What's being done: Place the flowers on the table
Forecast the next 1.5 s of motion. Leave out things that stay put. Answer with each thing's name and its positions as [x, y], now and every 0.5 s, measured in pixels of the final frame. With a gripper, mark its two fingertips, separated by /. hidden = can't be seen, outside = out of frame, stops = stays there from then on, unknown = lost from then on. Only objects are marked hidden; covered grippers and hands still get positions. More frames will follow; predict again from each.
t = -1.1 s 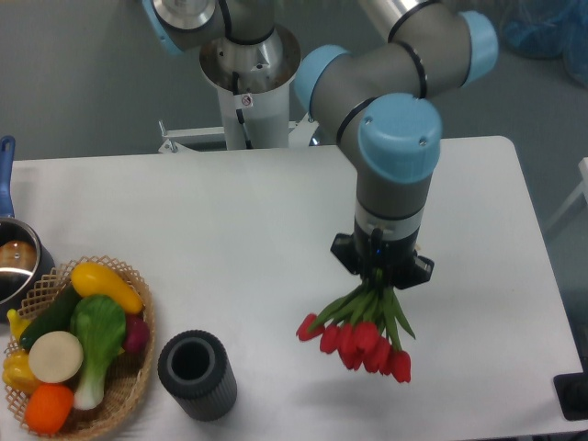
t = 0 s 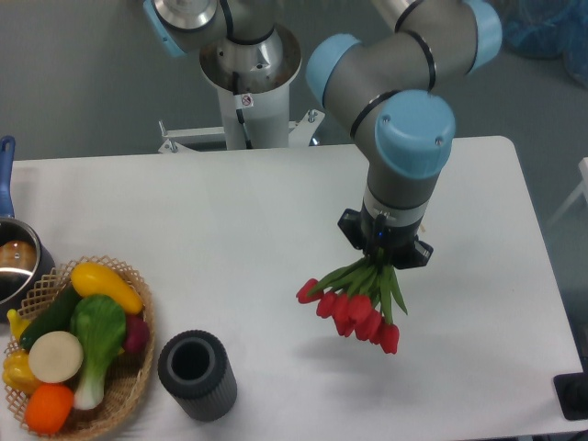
bunch of red tulips: [361, 297] [351, 318] [348, 323] [348, 325]
robot gripper: [373, 255]/[390, 262] [362, 281]/[377, 287] [356, 281]/[388, 296] [354, 275]/[408, 300]

